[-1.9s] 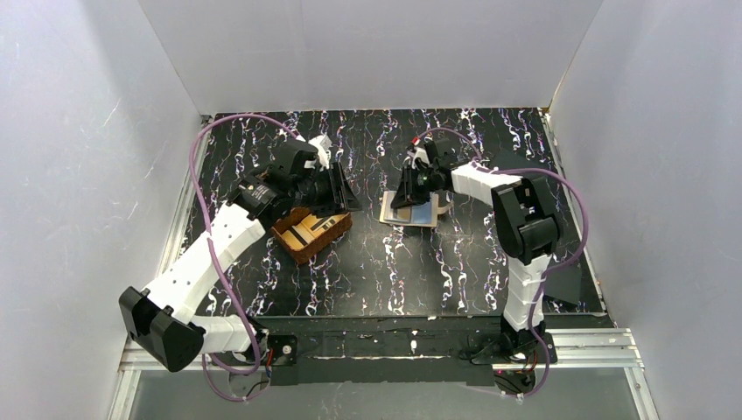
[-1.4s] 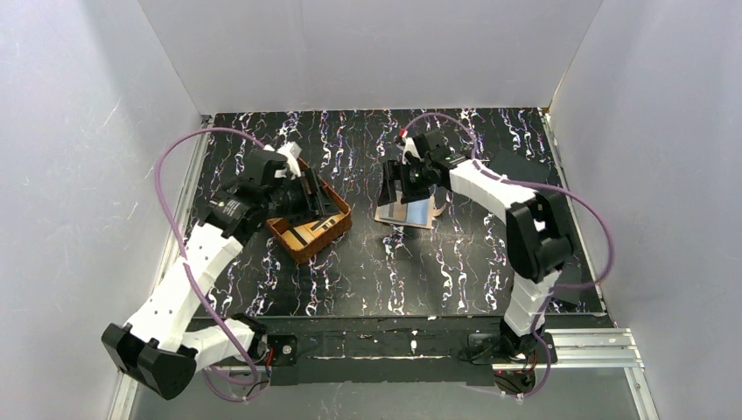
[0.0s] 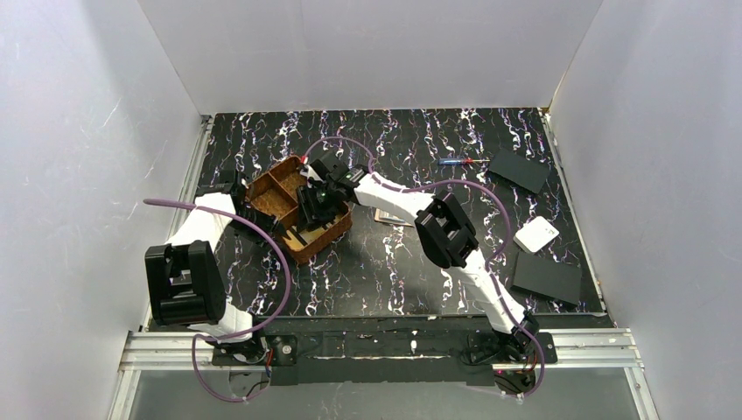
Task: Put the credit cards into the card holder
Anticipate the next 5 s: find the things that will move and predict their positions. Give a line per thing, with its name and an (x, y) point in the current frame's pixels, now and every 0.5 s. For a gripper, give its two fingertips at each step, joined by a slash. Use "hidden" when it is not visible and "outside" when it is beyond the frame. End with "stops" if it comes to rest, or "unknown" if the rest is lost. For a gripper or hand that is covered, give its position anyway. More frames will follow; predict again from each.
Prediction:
robot's left gripper: (286, 247)/(289, 242) (291, 246)/(291, 246) (289, 246)/(289, 246) (290, 242)/(290, 242) (289, 244)/(289, 244) (289, 245)/(289, 245) (290, 244)/(290, 244) (290, 242)/(290, 242) (280, 248)/(280, 248) (269, 257)/(284, 243) (280, 255)/(282, 253)
robot's right gripper: (296, 230)/(308, 229) (293, 234)/(305, 232) (291, 239)/(301, 237) (286, 244)/(292, 245) (293, 223)/(295, 223) (292, 236)/(306, 234) (290, 240)/(307, 233) (284, 238)/(293, 236) (301, 227)/(316, 222) (307, 237)/(322, 229) (306, 234)/(322, 227)

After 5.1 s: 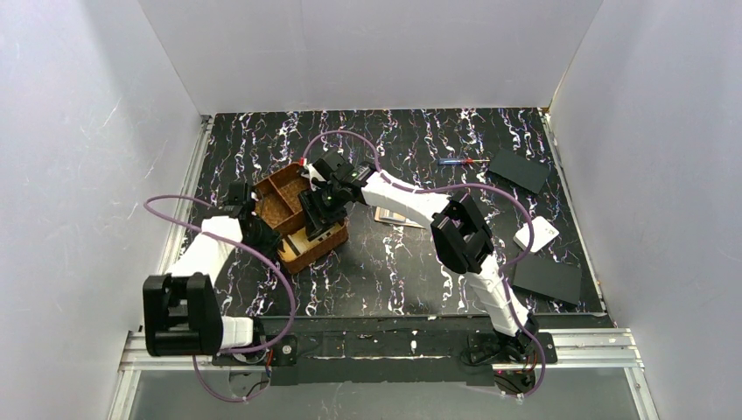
brown wicker divided basket: (297, 217) (293, 212) (289, 207) (286, 201) (286, 196) (286, 191) (287, 187) (291, 202) (296, 217) (299, 228) (300, 227)
orange credit card: (310, 238) (305, 236) (301, 234) (298, 232) (297, 227) (296, 222) (296, 219) (301, 230) (307, 241) (311, 249) (311, 248)
robot's left gripper: (280, 254)/(282, 253) (275, 242)/(275, 242) (280, 241)/(280, 241) (282, 245)/(282, 245) (282, 246)/(282, 246) (281, 246)/(282, 246) (278, 232)/(278, 232) (278, 252)/(278, 252) (281, 261)/(281, 261) stops
robot's right gripper: (306, 234)/(322, 227) (299, 230)/(312, 225) (297, 234)/(309, 227) (287, 238)/(300, 231) (285, 240)/(294, 236) (284, 240)/(291, 237) (292, 232)/(305, 220) (273, 215)/(293, 208) (320, 204)/(342, 199) (301, 217)/(317, 204) (309, 255)/(330, 237)

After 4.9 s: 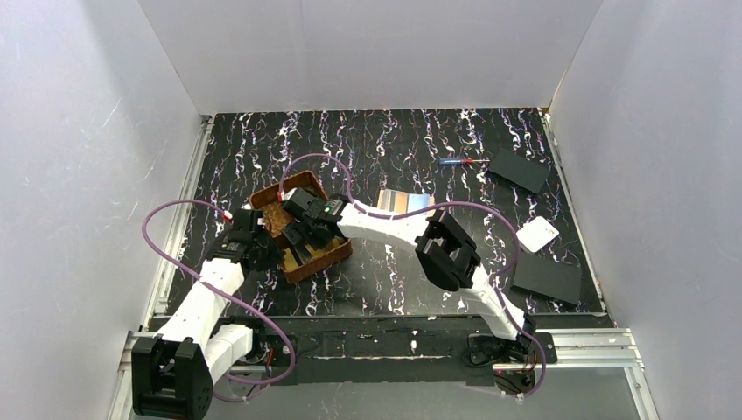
robot's left gripper: (282, 259)/(282, 259) (282, 260)/(282, 260) (283, 262)/(283, 262) (282, 262)/(282, 262) (283, 262)/(283, 262) (280, 265)/(287, 260) (265, 267)/(289, 246) (246, 260)/(274, 235) (243, 258)/(270, 233) (262, 256)/(274, 236) (264, 250)/(275, 233)
robot's right gripper: (307, 254)/(330, 235) (307, 255)/(330, 234) (308, 254)/(330, 234) (309, 241)/(332, 223) (309, 244)/(333, 227) (307, 250)/(330, 232) (305, 239)/(329, 220) (309, 249)/(333, 230) (302, 251)/(325, 234) (293, 249)/(311, 243) (290, 245)/(304, 240)

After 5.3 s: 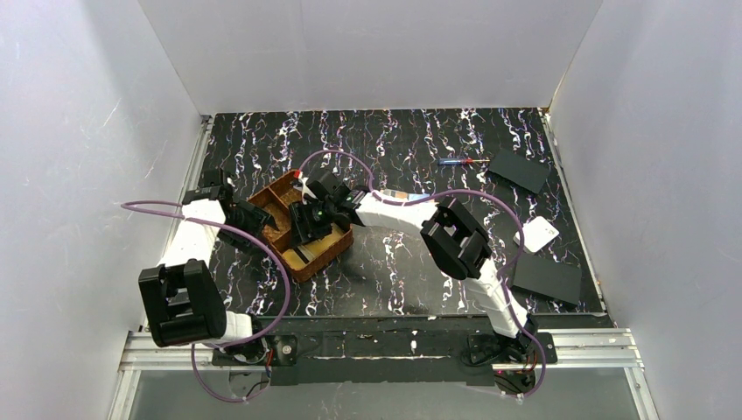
brown wicker divided basket: (299, 226) (298, 226) (297, 226) (296, 227) (295, 229) (292, 229) (290, 227) (289, 233) (285, 231) (284, 225) (288, 235)
robot's left gripper: (267, 250)/(277, 234) (272, 251)/(280, 238) (273, 250)/(280, 239) (273, 252)/(280, 242) (278, 261)/(280, 257) (278, 261)/(279, 260) (274, 261)/(275, 260) stops
robot's right gripper: (289, 245)/(304, 241) (290, 249)/(303, 246) (291, 252)/(304, 247) (283, 260)/(293, 256) (301, 249)/(313, 243) (311, 240)/(323, 229) (307, 246)/(322, 226) (309, 258)/(323, 231) (308, 242)/(319, 225) (325, 224)/(329, 218) (304, 248)/(316, 230)

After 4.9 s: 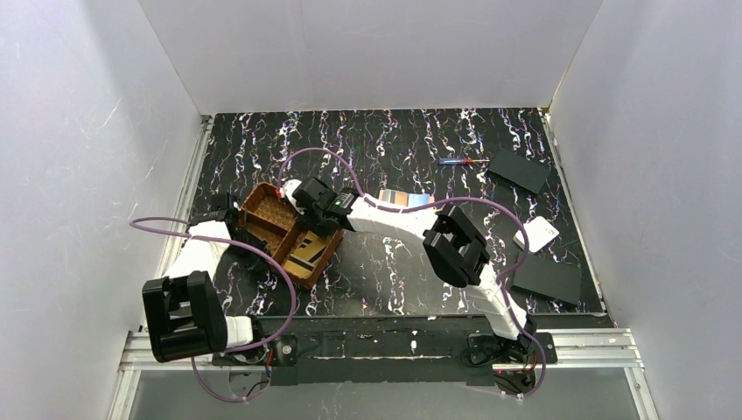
orange credit card: (308, 249) (306, 253) (304, 256) (303, 258) (301, 258) (299, 254) (295, 248) (306, 232) (307, 210) (309, 196) (323, 195)
robot's left gripper: (272, 267)/(272, 266) (272, 264)/(272, 263) (272, 262)/(272, 261) (272, 262)/(272, 261) (271, 263)/(271, 263) (271, 263)/(271, 263) (259, 271)/(274, 257) (243, 251)/(262, 231) (270, 234)/(283, 222) (284, 224)/(294, 211) (293, 216)/(294, 196)
robot's right gripper: (319, 231)/(326, 221) (298, 256)/(309, 240) (296, 259)/(306, 252) (298, 263)/(304, 260) (294, 265)/(297, 263) (293, 271)/(296, 269) (295, 252)/(295, 252) (297, 238)/(297, 238) (309, 225)/(309, 225) (311, 196)/(311, 197) (317, 196)/(317, 196)

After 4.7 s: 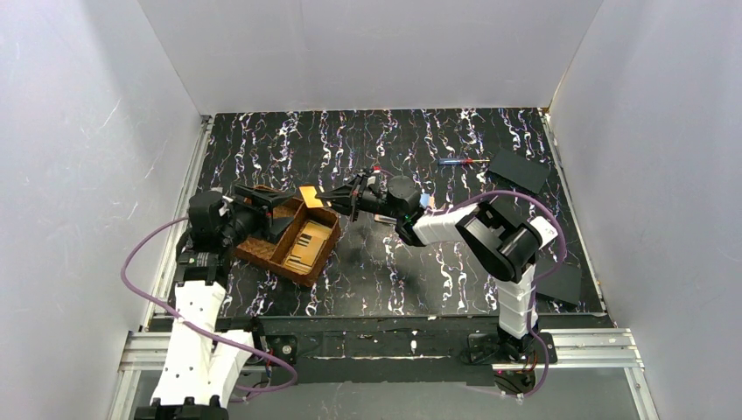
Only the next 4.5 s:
orange credit card: (312, 196) (332, 195) (379, 193) (399, 204) (417, 217) (419, 219) (419, 219) (419, 218) (417, 214) (414, 212)
robot's left gripper: (293, 216)/(294, 196) (329, 204)/(331, 199) (371, 210)/(378, 197) (391, 208)/(404, 202) (407, 209)/(413, 208) (398, 213)/(400, 213) stops
robot's right gripper: (317, 196)/(317, 196) (336, 195)/(336, 195) (386, 193)/(386, 193) (426, 200)/(426, 200) (423, 216)/(423, 216) (420, 218)/(420, 218) (419, 218)/(419, 218) (420, 216)/(420, 216) (419, 211)/(419, 211) (411, 205)/(411, 205)

